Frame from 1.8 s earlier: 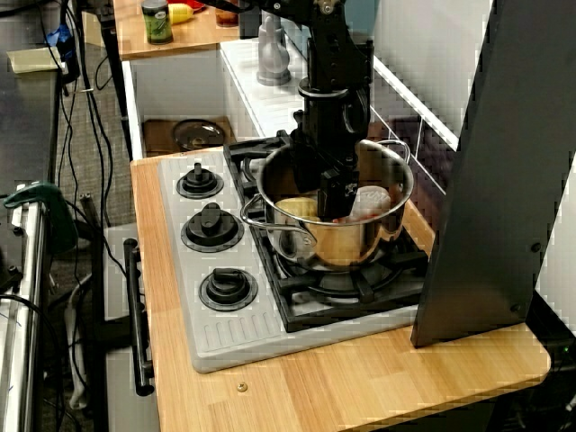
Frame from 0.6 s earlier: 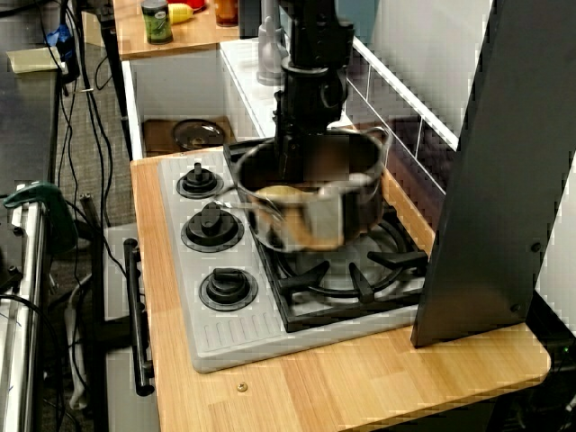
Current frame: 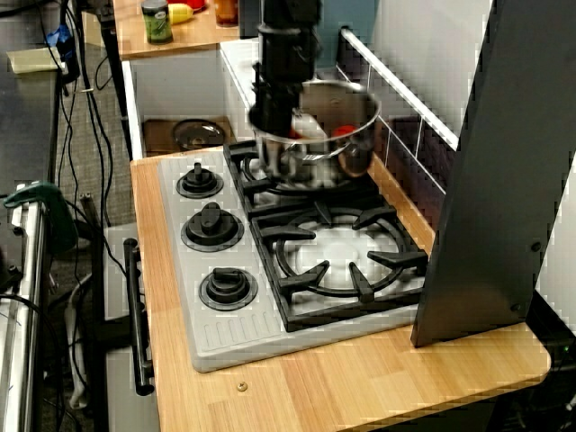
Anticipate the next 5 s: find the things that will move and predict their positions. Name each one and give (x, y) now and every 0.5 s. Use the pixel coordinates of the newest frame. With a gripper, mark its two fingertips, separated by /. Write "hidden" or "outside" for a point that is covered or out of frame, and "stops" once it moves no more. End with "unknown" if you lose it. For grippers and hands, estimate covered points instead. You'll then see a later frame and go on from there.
toy bread slice: (303, 130) (293, 126) stops
red toy sausage: (344, 134) (328, 125) (328, 125) (328, 125) (328, 125) (328, 125) (328, 125) hidden hidden hidden hidden
black robot gripper: (269, 136)/(277, 141) (265, 129)/(273, 133) (267, 128)/(279, 134) (272, 122)/(296, 131) (280, 110)/(312, 119) (282, 114)/(315, 123) (284, 117)/(317, 127) (287, 122)/(320, 132) (292, 127)/(325, 137) (297, 130)/(326, 139) (299, 134)/(321, 141)

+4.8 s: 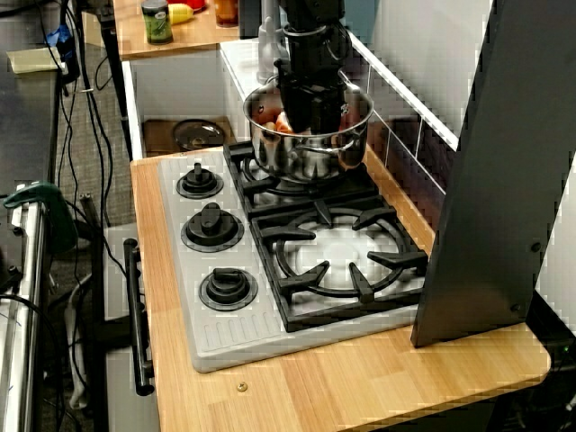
steel pot: (309, 131) (299, 132) (294, 132) stops
toy bread slice: (296, 126) (283, 127) stops
black robot gripper: (300, 131)/(326, 139) (298, 140)/(313, 145) (293, 143)/(306, 148) (299, 122)/(310, 127) (310, 77)/(320, 81) (310, 65)/(320, 68) (298, 77)/(309, 80) (287, 80)/(313, 85) (282, 78)/(312, 86) (289, 70)/(319, 79) (313, 67)/(343, 74)

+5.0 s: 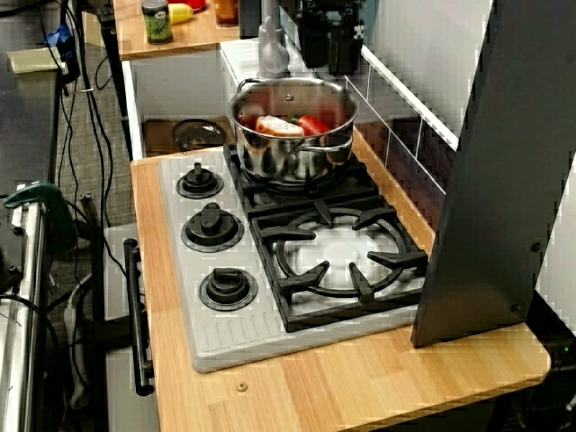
black robot gripper: (313, 67)/(343, 74) (296, 63)/(323, 70) (283, 73)/(306, 83) (286, 78)/(309, 92) (288, 88)/(310, 105) (290, 92)/(308, 113) (296, 90)/(312, 113) (307, 88)/(322, 112) (317, 87)/(329, 111) (323, 86)/(333, 109) (325, 76)/(335, 99)

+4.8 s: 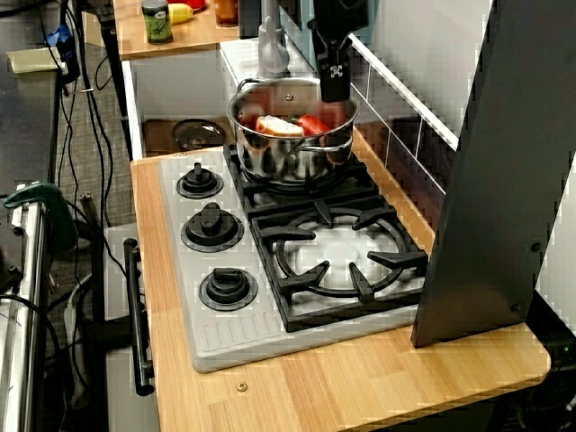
black robot gripper: (326, 78)/(336, 101) (323, 76)/(332, 99) (312, 83)/(320, 106) (302, 90)/(307, 114) (293, 92)/(297, 116) (288, 84)/(292, 107) (294, 57)/(298, 76) (299, 54)/(305, 74) (300, 58)/(306, 77) (298, 74)/(303, 92) (296, 90)/(300, 106)

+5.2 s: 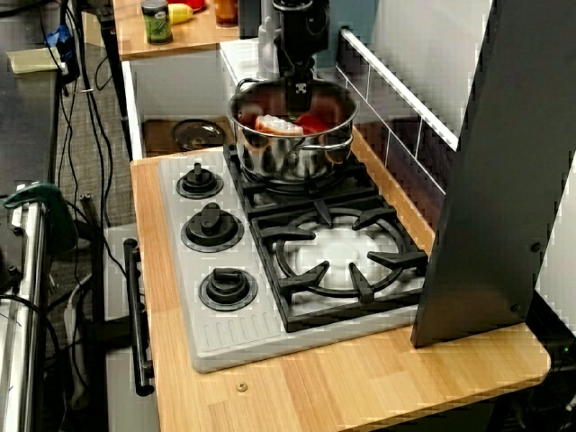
steel pot: (293, 131) (306, 131) (311, 128) (310, 127) (308, 127) (308, 127) (309, 126) (309, 126) (308, 123) stops
toy bread slice: (279, 127) (287, 130) (291, 129) (290, 128) (288, 128) (288, 128) (289, 127) (289, 127) (287, 123) stops
red toy sausage: (312, 126) (320, 127) (324, 125) (322, 124) (320, 123) (320, 123) (321, 123) (322, 122) (321, 119) stops
black robot gripper: (295, 96)/(299, 112) (297, 108)/(300, 119) (299, 104)/(302, 114) (298, 103)/(302, 112) (297, 97)/(302, 111) (298, 93)/(303, 109) (298, 92)/(302, 105) (298, 91)/(302, 101) (296, 86)/(300, 95) (294, 80)/(298, 90) (295, 78)/(300, 91)

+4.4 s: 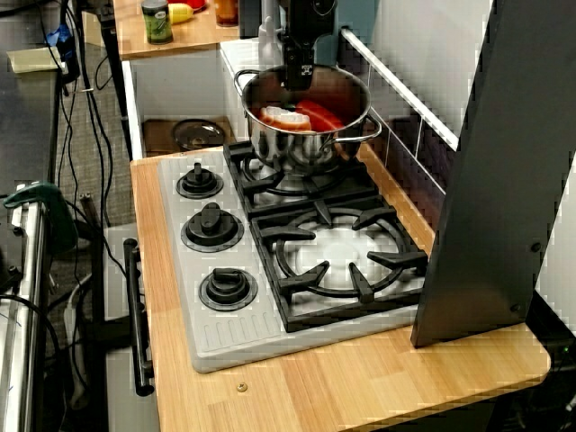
black robot gripper: (294, 81)/(298, 90) (295, 78)/(300, 91) (295, 76)/(301, 91) (295, 74)/(302, 92) (297, 82)/(304, 100) (297, 85)/(304, 102) (296, 93)/(301, 103) (295, 90)/(298, 100) (289, 88)/(292, 98) stops

